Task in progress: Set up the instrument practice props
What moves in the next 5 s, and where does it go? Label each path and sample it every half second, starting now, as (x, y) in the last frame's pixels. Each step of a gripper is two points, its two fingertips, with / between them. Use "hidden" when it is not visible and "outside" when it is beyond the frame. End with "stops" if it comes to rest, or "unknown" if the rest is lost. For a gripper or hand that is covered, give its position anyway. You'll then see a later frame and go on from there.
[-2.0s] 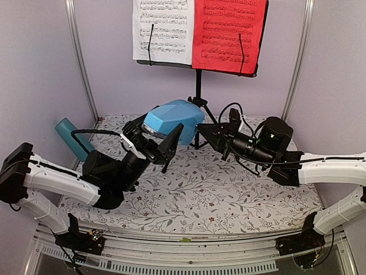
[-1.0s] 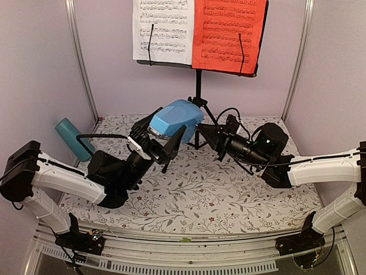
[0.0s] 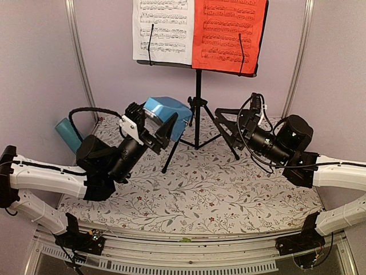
blue metronome: (170, 117) (172, 120) (181, 145) (181, 144) (181, 144) (182, 143) (182, 144) (182, 145) (181, 146) (178, 150) (173, 147)
clear plastic metronome cover: (157, 121) (166, 111) (182, 133) (182, 131) (182, 131) (183, 130) (184, 130) (183, 131) (182, 133) (179, 137) (172, 132)
robot's left gripper: (155, 100)/(176, 114) (168, 99)/(187, 108) (180, 125)/(198, 133) (179, 124)/(198, 131) (179, 124)/(198, 131) (180, 123)/(199, 130) (181, 124)/(200, 131) (181, 125)/(199, 132) (181, 126)/(199, 134) (177, 131)/(196, 139) (172, 122)/(190, 130)
robot's right gripper: (216, 111)/(215, 122) (210, 142)/(223, 132) (198, 166)/(213, 149) (193, 169)/(209, 154) (193, 163)/(206, 151) (196, 161)/(204, 154) (196, 162)/(200, 158) (195, 163)/(197, 162) (194, 163)/(195, 162) (192, 167)/(192, 167) (187, 167)/(187, 167)

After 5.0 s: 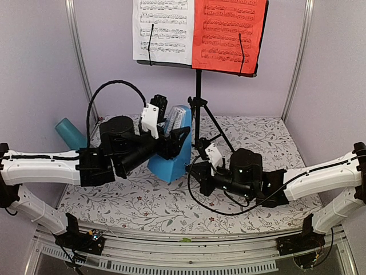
blue metronome: (173, 147) (174, 144) (184, 167) (185, 173) (184, 176) (184, 180) stops
clear plastic metronome cover: (172, 132) (171, 129) (180, 158) (181, 165) (181, 168) (181, 172) (171, 173) (148, 177) (140, 180) (142, 183) (142, 183)
robot's left gripper: (172, 122)/(190, 130) (171, 118)/(187, 126) (174, 151)/(188, 160) (176, 165)/(189, 172) (174, 166)/(188, 173) (177, 168)/(190, 174) (171, 163)/(185, 170) (146, 168)/(160, 169) (136, 171)/(150, 172) (138, 175)/(151, 177) (138, 174)/(155, 176)
robot's right gripper: (187, 167)/(187, 167) (191, 164)/(191, 164) (200, 176)/(200, 176) (203, 179)/(203, 179) (202, 180)/(202, 180) (197, 185)/(202, 180) (195, 181)/(210, 170) (199, 172)/(219, 161) (205, 167)/(224, 157) (208, 166)/(227, 156) (209, 168)/(227, 158)

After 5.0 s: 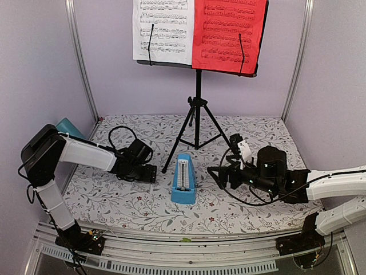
blue metronome: (184, 180) (184, 180) (191, 181) (198, 182) (202, 182) (203, 182) (203, 182) (203, 184) (197, 194) (195, 199) (195, 199)
robot's left gripper: (138, 174)/(155, 176) (135, 164)/(154, 165) (151, 178)/(158, 179) (169, 195)/(174, 196) (187, 195)/(193, 197) (173, 175)/(182, 177) (166, 165)/(175, 166) (165, 160)/(178, 164) (172, 159)/(185, 172) (181, 164)/(184, 186) (189, 165)/(188, 190)
robot's right gripper: (209, 168)/(227, 158) (207, 168)/(225, 158) (213, 161)/(232, 157) (214, 162)/(232, 159) (217, 162)/(235, 156) (198, 157)/(222, 153) (194, 161)/(217, 158) (195, 164)/(208, 159) (189, 180)/(195, 169) (187, 191)/(193, 169) (205, 189)/(213, 171)

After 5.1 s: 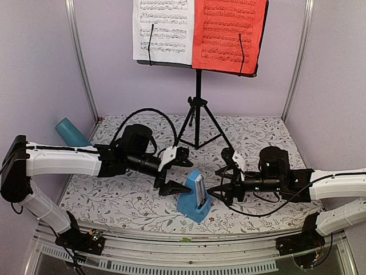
blue metronome: (194, 199) (194, 199) (194, 200) (193, 200) (193, 200) (193, 200) (193, 199) (193, 199) (191, 197) (191, 194) (190, 192)
robot's left gripper: (192, 166)/(190, 190) (197, 174)/(194, 189) (195, 175)/(193, 188) (195, 176)/(193, 188) (195, 176)/(193, 188) (195, 176)/(193, 188) (194, 175)/(193, 188) (194, 174)/(193, 187) (192, 173)/(193, 185) (191, 170)/(193, 182) (189, 167)/(193, 179)
robot's right gripper: (208, 191)/(216, 174) (208, 191)/(217, 176) (203, 189)/(211, 175) (199, 186)/(207, 174) (200, 184)/(207, 173) (200, 184)/(207, 173) (201, 184)/(208, 174) (204, 178)/(213, 169) (205, 170)/(215, 165) (204, 160)/(216, 157) (206, 149)/(219, 147)

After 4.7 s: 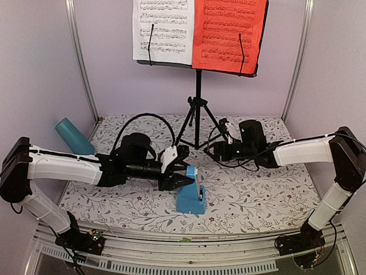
robot's left gripper: (190, 168)/(193, 180) (187, 160)/(194, 182) (181, 152)/(190, 176) (142, 138)/(160, 150) (118, 133)/(137, 136) (98, 134)/(117, 132) (77, 146)/(96, 142) (84, 146)/(103, 146) (87, 141)/(106, 143) stops
robot's right gripper: (205, 150)/(217, 148) (210, 145)/(225, 142) (218, 144)/(235, 142) (245, 136)/(263, 138) (279, 136)/(297, 141) (279, 143)/(298, 144) (281, 141)/(300, 142) stops

